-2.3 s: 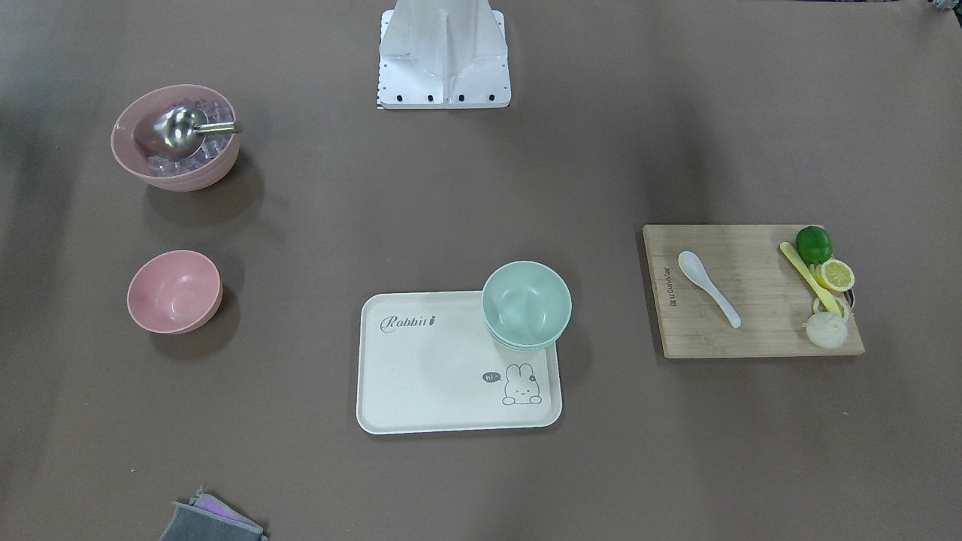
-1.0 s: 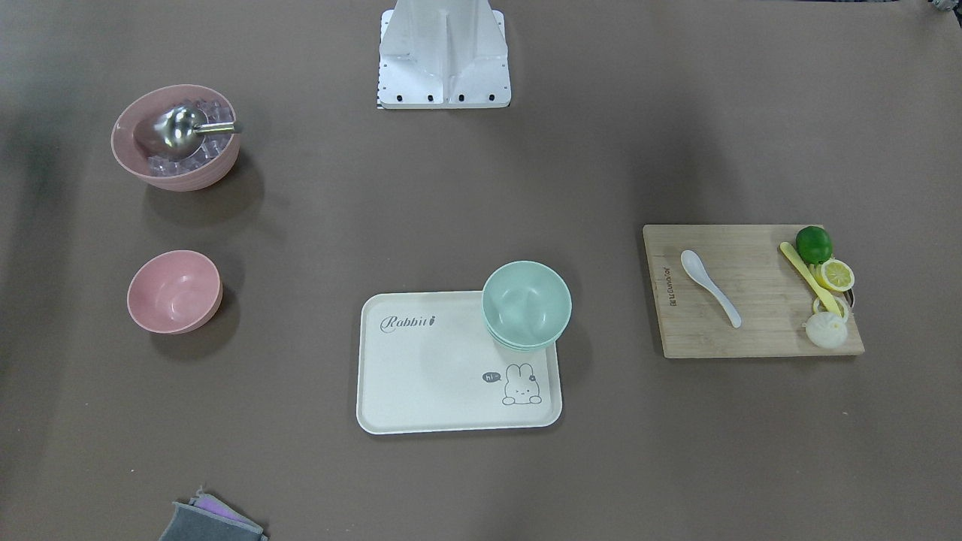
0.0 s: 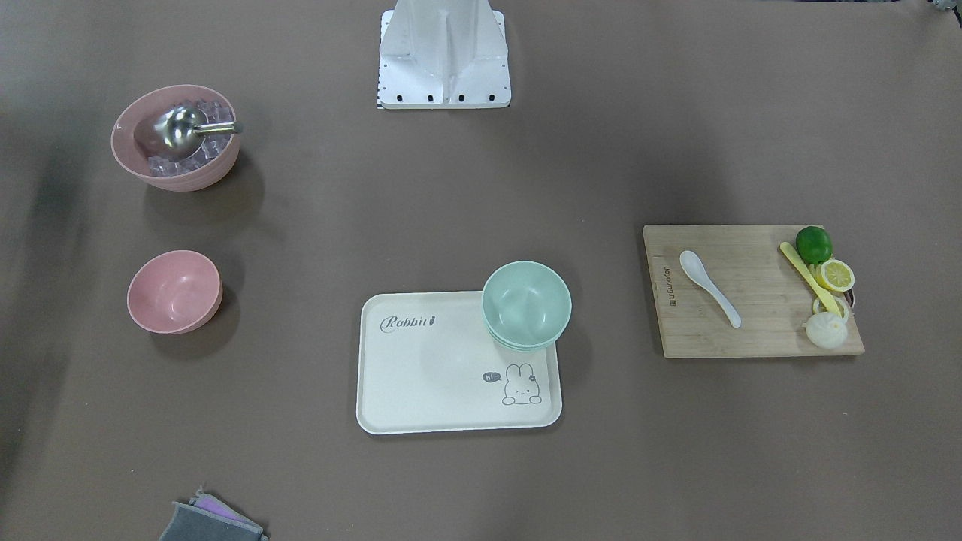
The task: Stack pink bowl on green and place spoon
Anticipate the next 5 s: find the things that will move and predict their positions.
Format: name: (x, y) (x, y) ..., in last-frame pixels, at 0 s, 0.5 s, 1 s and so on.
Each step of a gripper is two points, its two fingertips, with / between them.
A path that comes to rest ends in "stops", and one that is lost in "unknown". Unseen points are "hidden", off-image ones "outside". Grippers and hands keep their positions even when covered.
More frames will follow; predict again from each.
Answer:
small pink bowl: (174, 292) (174, 292) (175, 294) (176, 298) (230, 300) (307, 302) (385, 304) (441, 303) (489, 300) (526, 297) (528, 297)
robot's left gripper: outside outside outside outside outside/(960, 254) stops
robot's right gripper: outside (117, 299)/(62, 300) (164, 302)/(120, 302) (145, 303)/(141, 303) (141, 308)/(138, 308) (214, 330)/(212, 330) (327, 318)/(324, 318) (436, 299)/(434, 299) (483, 293)/(480, 293) stops

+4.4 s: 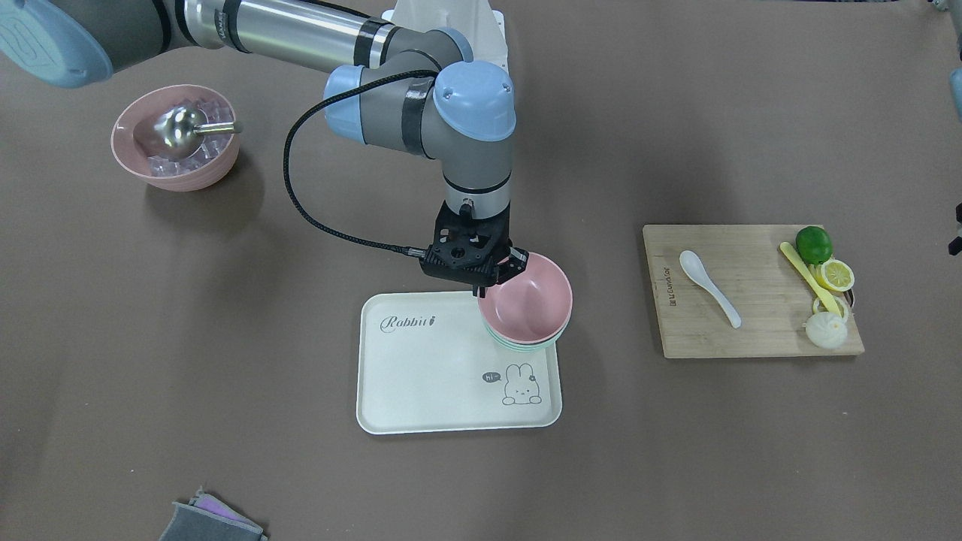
robot's left gripper: outside/(955, 253) outside/(955, 253) outside/(954, 253) outside/(954, 253) outside/(954, 254) outside/(931, 259) (864, 287)/(810, 278) (775, 291)/(728, 294) (776, 292)/(735, 305) (752, 293)/(717, 308) (725, 297)/(697, 308)
robot's right gripper: (482, 296)/(479, 295) (485, 299)/(482, 298) (487, 296)/(485, 295) (490, 297)/(486, 297) (506, 301)/(475, 296) (469, 316)/(410, 305) (300, 351)/(236, 344) (112, 353)/(39, 356) outside outside outside

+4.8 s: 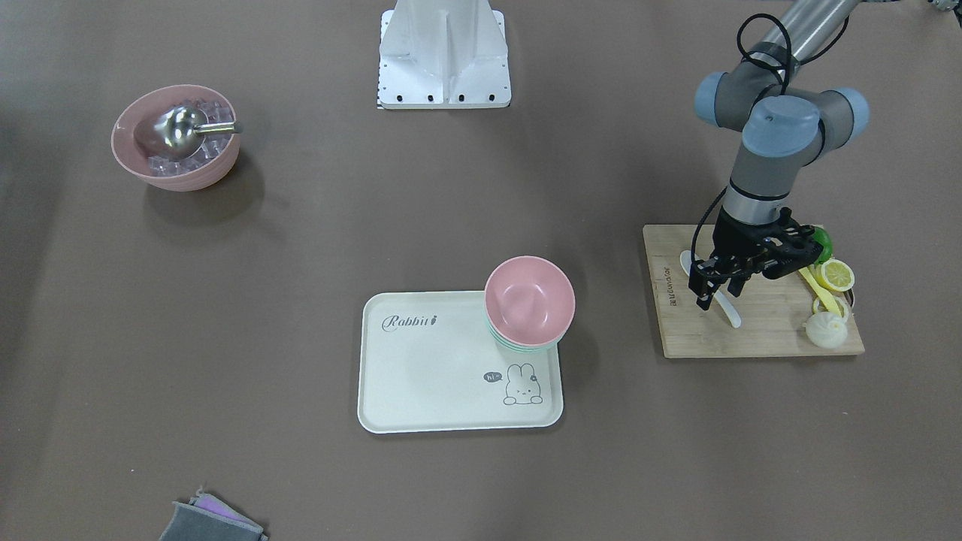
white spoon: (706, 286) (706, 286) (706, 286) (689, 288) (655, 292) (621, 297) (561, 306) (537, 310) (533, 311) stops
robot's left gripper: (733, 297)/(703, 310) (724, 297)/(699, 307) (722, 299)/(704, 307) (712, 303)/(704, 306) (683, 311)/(675, 314) (615, 321)/(606, 324) (555, 326)/(545, 329) (534, 316)/(525, 319) (543, 311)/(513, 320) (578, 303)/(518, 312) (762, 311)/(691, 300)

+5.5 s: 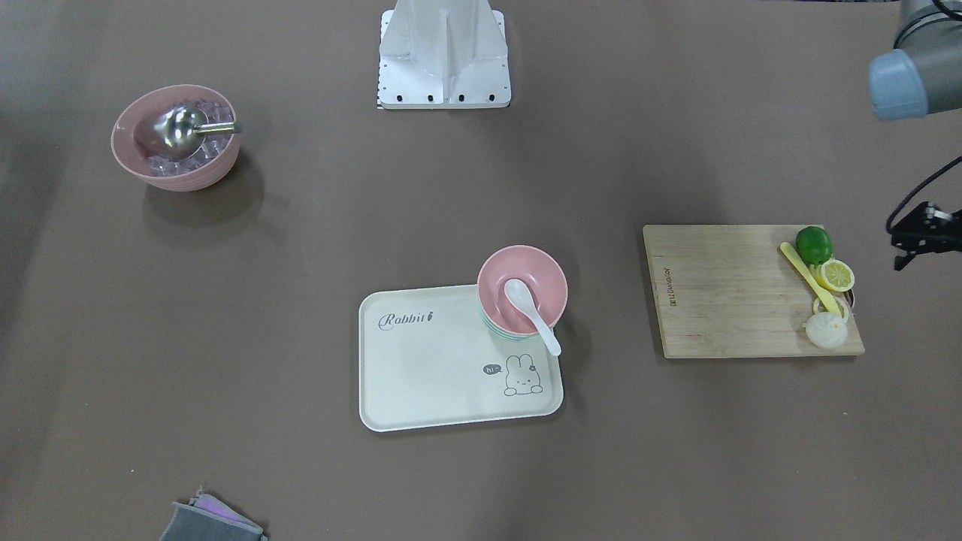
robot's left gripper: outside/(893, 270) outside outside outside outside outside outside stops

